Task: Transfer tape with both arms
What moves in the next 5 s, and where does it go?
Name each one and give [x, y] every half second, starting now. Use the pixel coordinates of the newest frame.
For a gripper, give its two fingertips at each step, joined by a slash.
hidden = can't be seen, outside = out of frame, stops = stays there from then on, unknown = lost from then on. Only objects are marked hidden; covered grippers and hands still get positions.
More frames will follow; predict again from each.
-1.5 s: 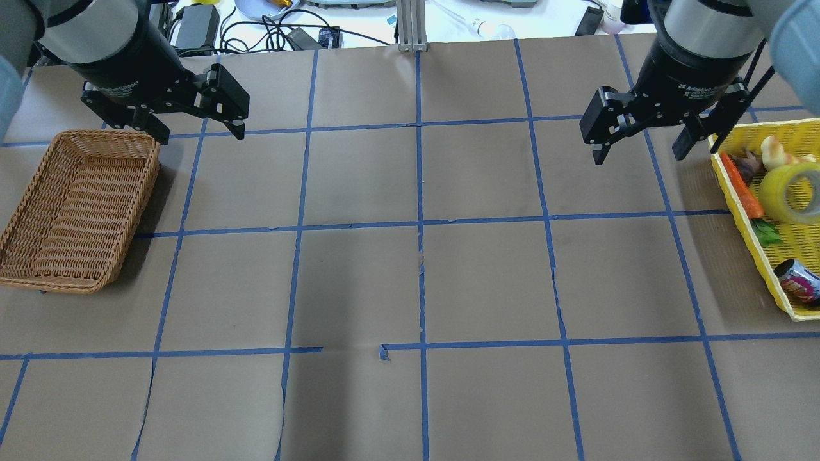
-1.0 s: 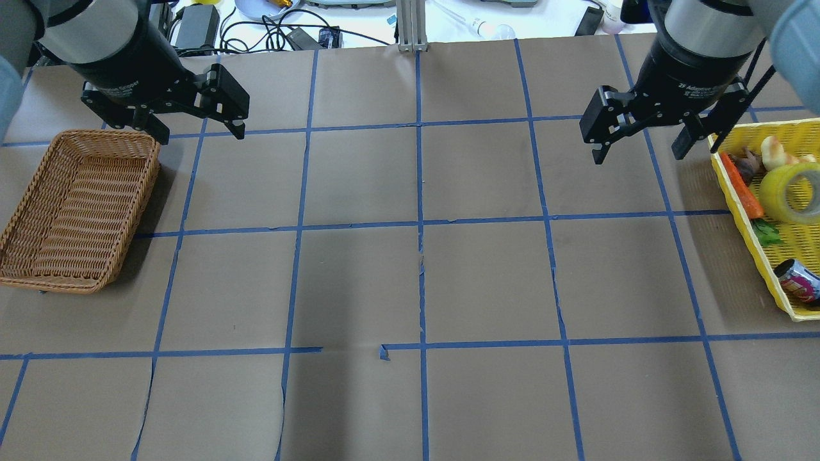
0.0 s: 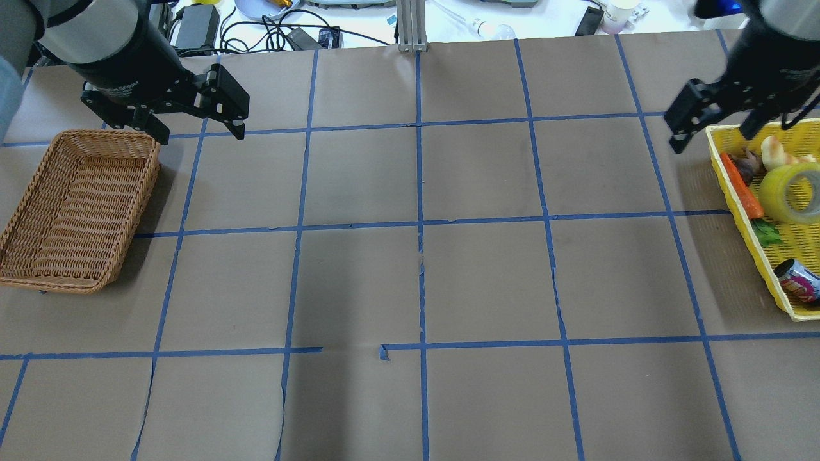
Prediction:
yellow tape roll: [794, 192] [794, 192] [794, 192] [794, 192] [794, 192] [793, 192] [809, 188] [764, 168] [609, 148] [477, 165] [412, 188]
robot's right gripper: [712, 146]/[777, 133] outside outside outside outside outside outside outside [612, 145]/[625, 144] [465, 170]/[476, 173] [433, 197]/[442, 201]

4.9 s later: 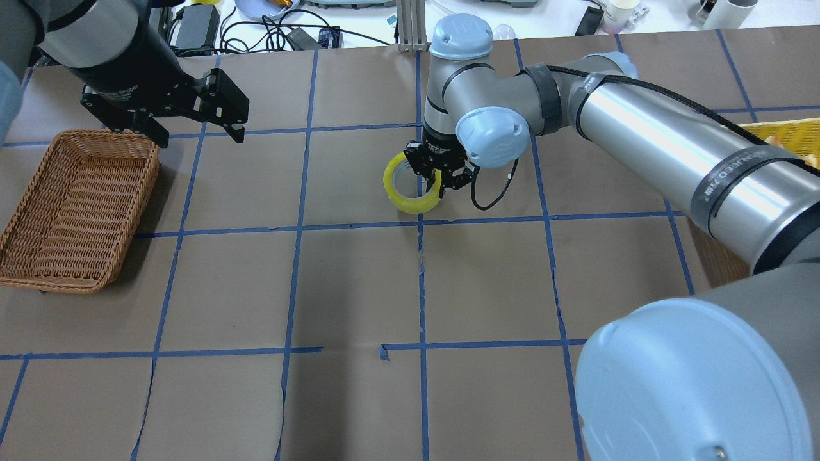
yellow tape roll: [413, 182] [412, 201] [419, 206] [419, 206] [419, 206] [419, 206] [419, 206] [422, 209] [388, 184] [285, 169] [162, 168]
robot's left gripper: [171, 142]/[239, 136] [171, 142]/[239, 136] [169, 141]/[237, 135] [216, 142]/[275, 135] [316, 169]/[365, 160] [352, 192]/[396, 184] [367, 206]/[410, 200] [390, 212]/[406, 210] [371, 188]/[382, 187] [267, 159]/[277, 158] [135, 165]/[145, 166]
robot's right gripper: [434, 189]/[444, 193] [432, 208]/[442, 212] [426, 191]/[461, 205] [497, 143]/[551, 157] [557, 138]/[624, 143] [567, 150]/[636, 152] [568, 146]/[639, 150] [570, 145]/[642, 148] stops

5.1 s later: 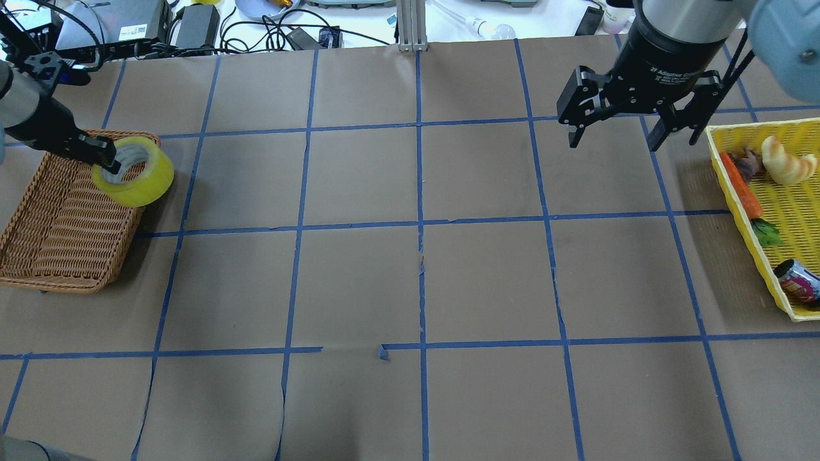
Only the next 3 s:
yellow tape roll: [133, 172] [59, 197] [68, 203] [78, 206] stops
robot's left gripper: [108, 168]/[118, 169] [32, 189]/[41, 192] [48, 194]/[56, 197] [40, 173]/[75, 181] [71, 139]/[119, 141] [173, 124]/[236, 121] [163, 134]/[236, 129]
robot's right gripper: [575, 142]/[648, 146] [576, 139]/[651, 143] [577, 141]/[651, 144] [587, 142]/[663, 144] stops

